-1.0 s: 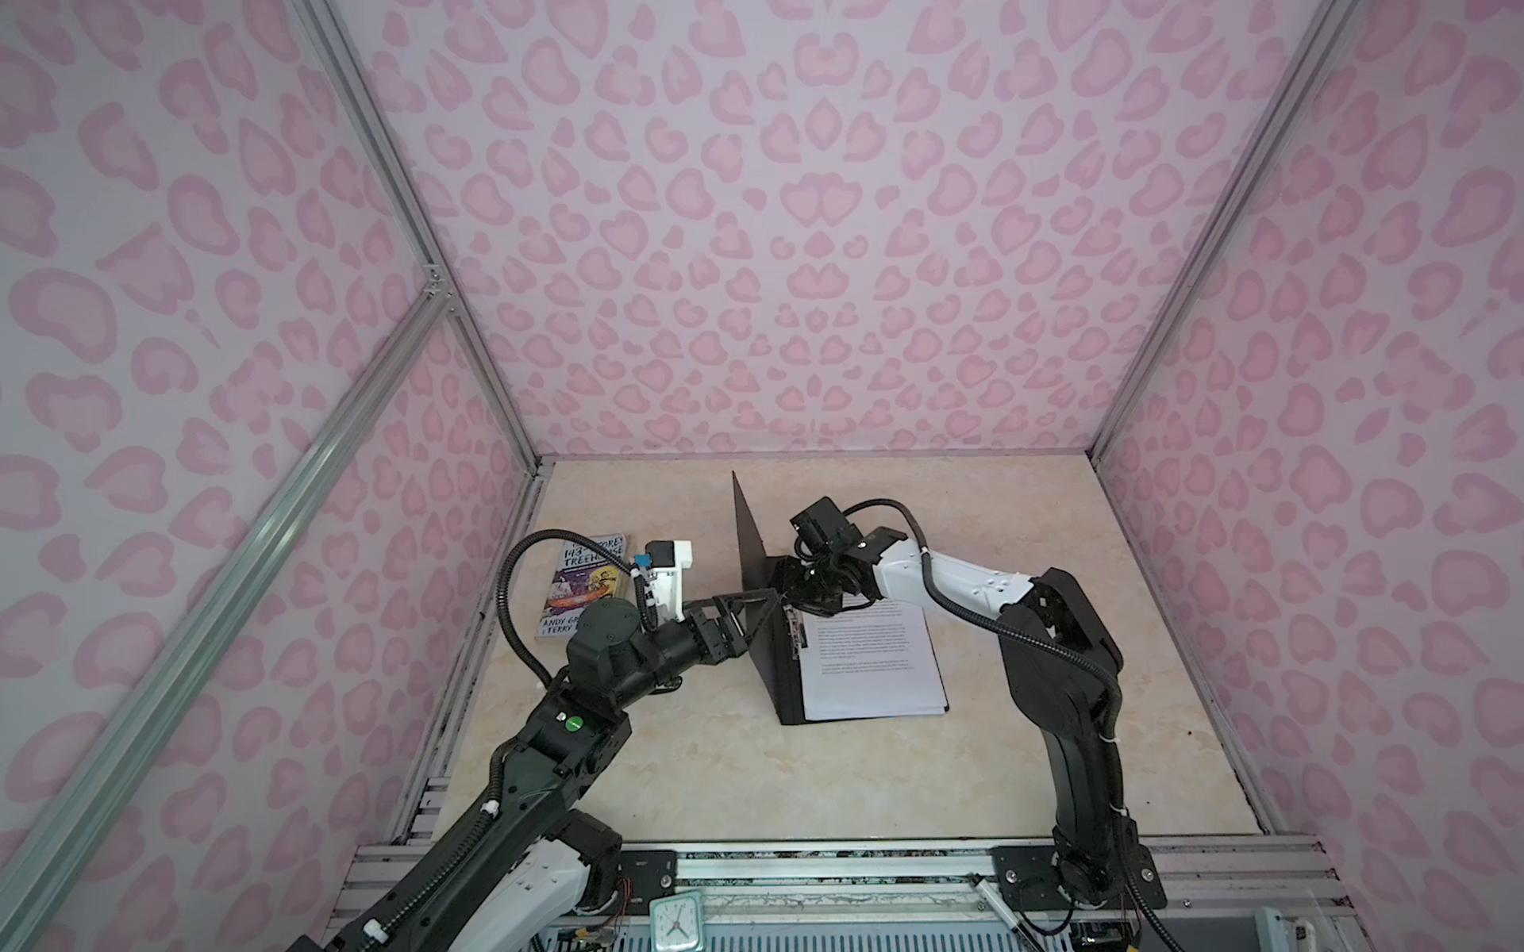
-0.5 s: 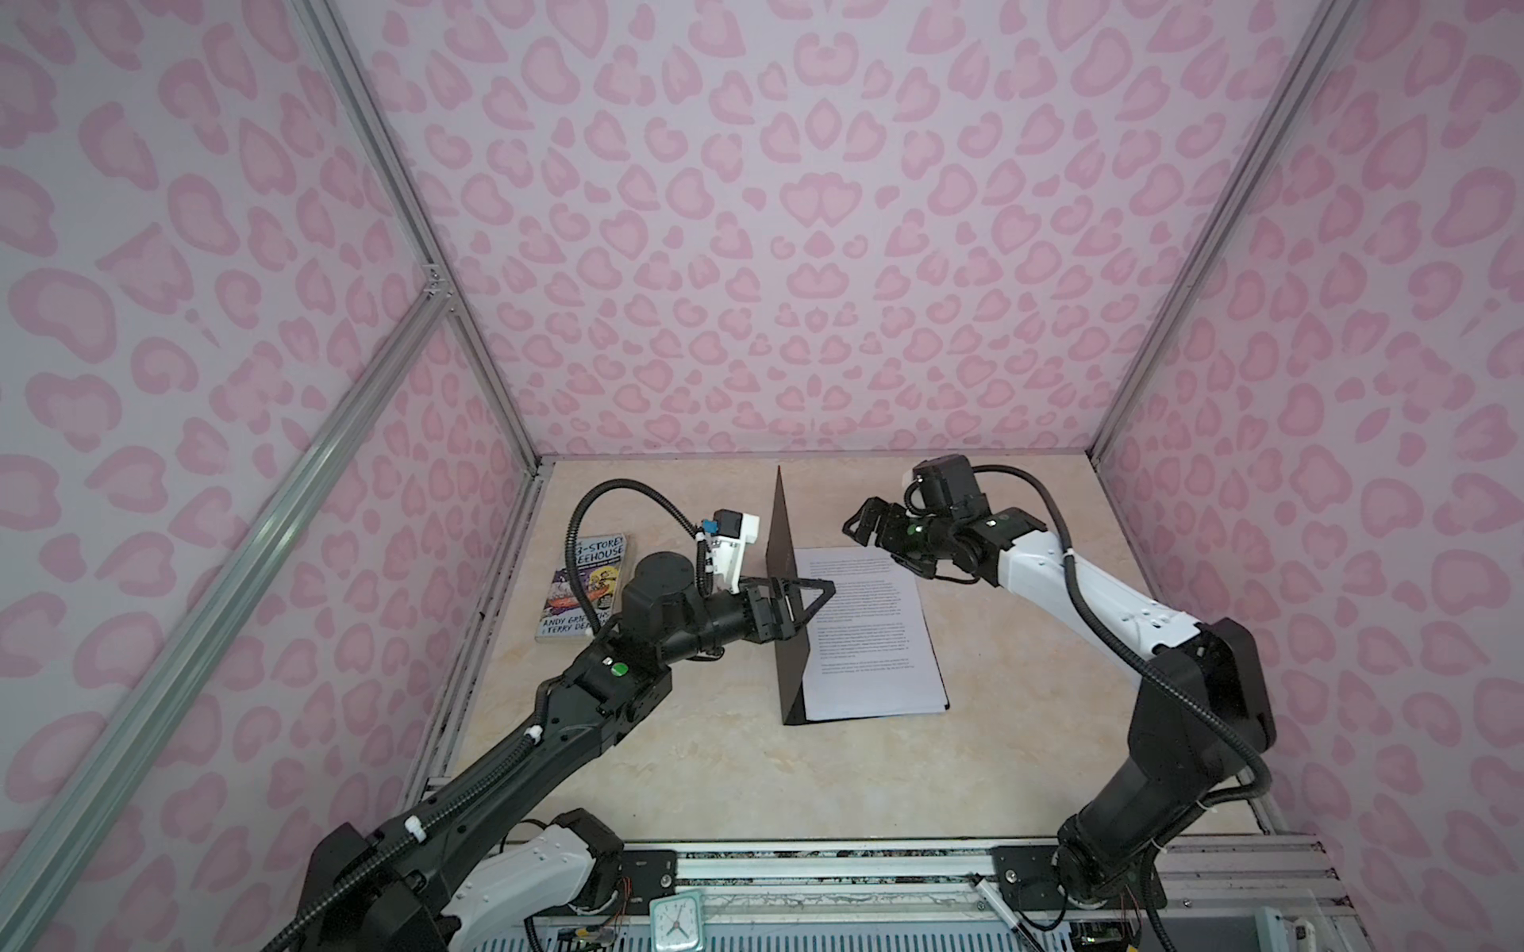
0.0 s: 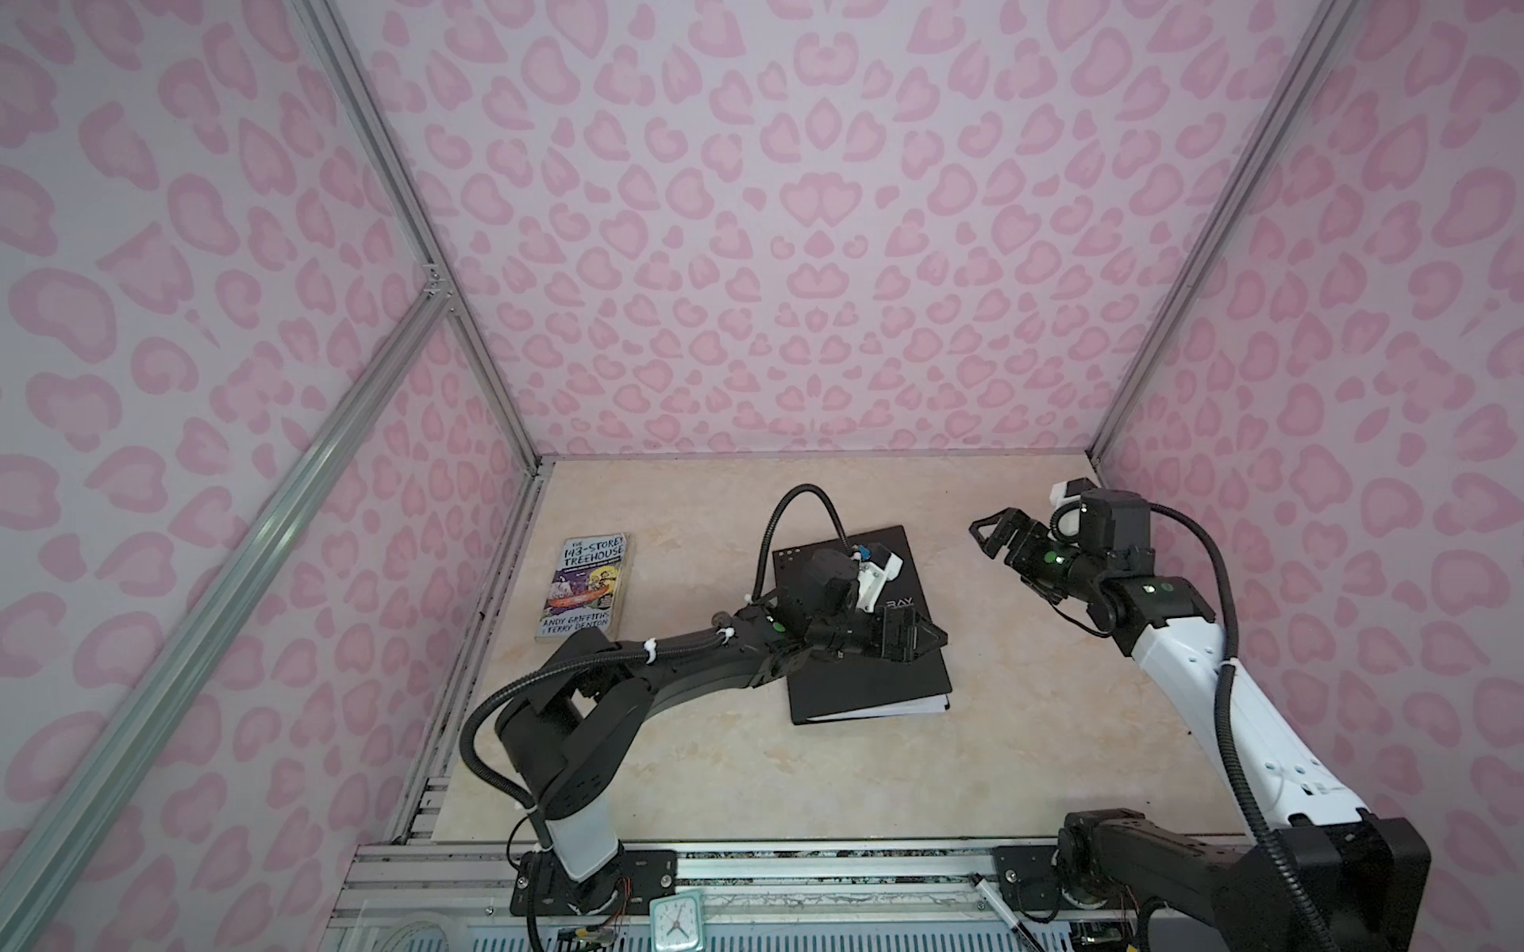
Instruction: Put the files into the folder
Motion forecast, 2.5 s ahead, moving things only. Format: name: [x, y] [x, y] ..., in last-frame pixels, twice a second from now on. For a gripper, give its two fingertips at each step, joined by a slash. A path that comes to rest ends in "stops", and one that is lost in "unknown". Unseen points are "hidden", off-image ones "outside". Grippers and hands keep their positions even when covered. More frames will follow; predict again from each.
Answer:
robot's left gripper: [904, 634]/[946, 638] [749, 486]/[795, 484] [550, 606]/[609, 578] [549, 605]/[606, 583] [575, 589]/[633, 578] [580, 582]/[639, 573]
robot's right gripper: [972, 526]/[1013, 558] [1001, 533]/[1045, 565] [1021, 584]/[1080, 602] [1036, 597]/[1097, 616] [1013, 562]/[1074, 570] [1002, 572]/[1063, 577]

